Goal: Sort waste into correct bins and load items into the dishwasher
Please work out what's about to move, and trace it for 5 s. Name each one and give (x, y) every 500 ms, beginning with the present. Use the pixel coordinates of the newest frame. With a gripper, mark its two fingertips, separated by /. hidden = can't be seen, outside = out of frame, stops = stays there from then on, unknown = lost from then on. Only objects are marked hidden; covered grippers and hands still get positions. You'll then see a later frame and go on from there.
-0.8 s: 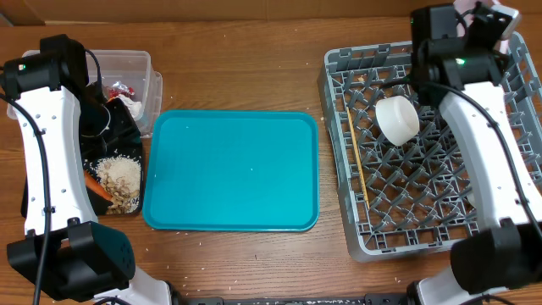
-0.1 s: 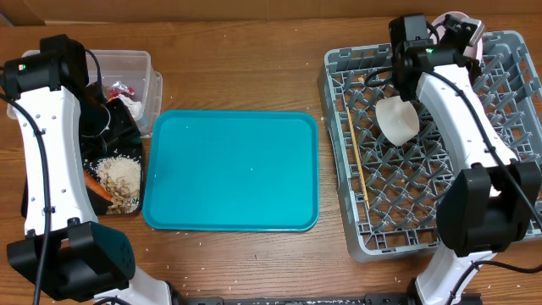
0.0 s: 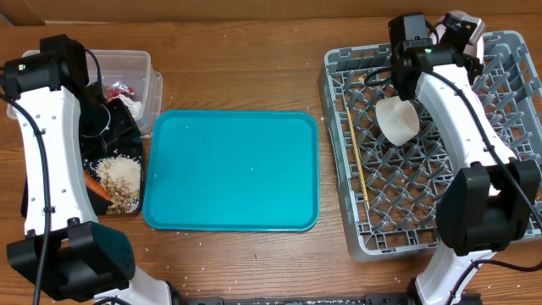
pink plate: (458, 42) (455, 51) hidden (415, 81) hidden hidden (415, 82) stops
robot's left gripper: (117, 155)/(139, 141) (116, 155)/(140, 141) (116, 155)/(140, 141) (115, 155)/(141, 141) (133, 140)/(163, 128) (161, 158)/(205, 153) (160, 197)/(206, 194) (139, 206)/(191, 206) (143, 226)/(192, 224) stops
robot's right gripper: (482, 74)/(482, 74) (475, 80)/(475, 80) (438, 95)/(449, 96) (378, 106)/(422, 106) (321, 91)/(365, 84) (366, 131)/(409, 140) (380, 129)/(427, 137) (409, 180)/(460, 184) (406, 199)/(456, 205) (406, 200)/(456, 206) (399, 190)/(445, 192)

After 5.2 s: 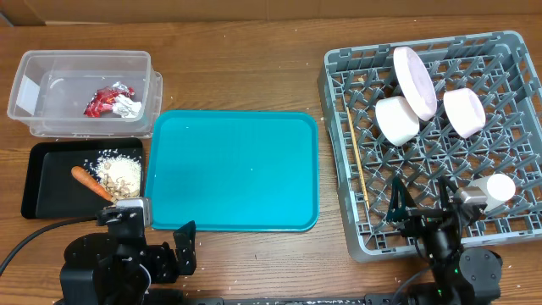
robot's left gripper: (143, 228)/(193, 225) (143, 228)/(193, 225) (143, 228)/(193, 225) (143, 228)/(193, 225) (137, 225)/(188, 221) (147, 204)/(193, 200) (142, 171)/(190, 172) (151, 179)/(196, 180) stops

